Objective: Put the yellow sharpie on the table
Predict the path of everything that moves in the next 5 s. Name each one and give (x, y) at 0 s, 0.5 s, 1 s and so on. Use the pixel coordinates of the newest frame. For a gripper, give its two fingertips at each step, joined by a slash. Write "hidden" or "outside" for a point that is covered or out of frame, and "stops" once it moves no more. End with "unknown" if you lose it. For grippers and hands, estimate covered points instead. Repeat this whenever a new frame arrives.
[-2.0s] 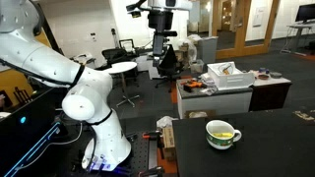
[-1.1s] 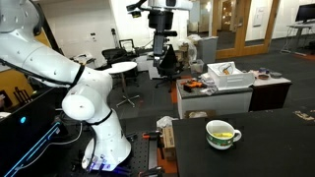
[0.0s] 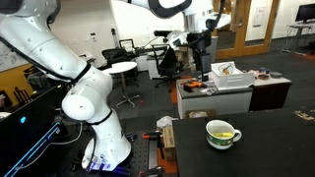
gripper: (206, 80)/(199, 71) (206, 98)/(204, 86) (209, 96)/(208, 84) (215, 99)/(218, 86) (219, 107)/(225, 94) (216, 112)/(224, 101) (220, 116)/(229, 105) (226, 121)/(235, 110) (220, 122)/(228, 111) (221, 128)/(230, 117) (222, 132)/(231, 122)

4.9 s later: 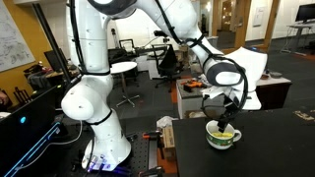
gripper: (222, 132)/(231, 122) (222, 134)/(231, 124) (223, 135)/(231, 125) (226, 135)/(233, 125) (226, 131)/(233, 120) (220, 126)/(227, 115) (211, 124)/(218, 115) (208, 127)/(215, 118) (208, 130)/(215, 122) (211, 132)/(217, 125) (215, 135)/(220, 127)

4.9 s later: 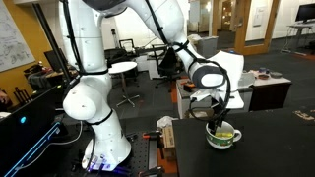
yellow sharpie marker: (222, 135) (222, 135) (222, 135) (222, 135) (223, 135) (223, 135) (221, 129) (227, 125) (236, 126) (244, 129) (241, 139)
gripper: (213, 134)/(219, 127) (218, 135)/(223, 128) (222, 135)/(227, 129) (224, 138)/(228, 131) (226, 137)/(228, 135) (227, 137)/(228, 135) (227, 130)/(229, 128) (231, 125)/(234, 123) (239, 121)/(241, 118) (249, 128)/(253, 125) (245, 139)/(250, 137)

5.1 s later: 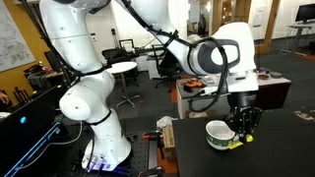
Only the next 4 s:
yellow sharpie marker: (241, 142) (245, 152) (250, 162) (251, 169) (250, 172) stops
gripper: (245, 142)/(249, 140) (255, 155)/(259, 154) (259, 167)/(263, 166) (255, 171)/(260, 170) (254, 170)/(269, 166) (259, 151)/(278, 143) (248, 119)/(262, 107) (225, 101)/(233, 86) (211, 101)/(218, 87)

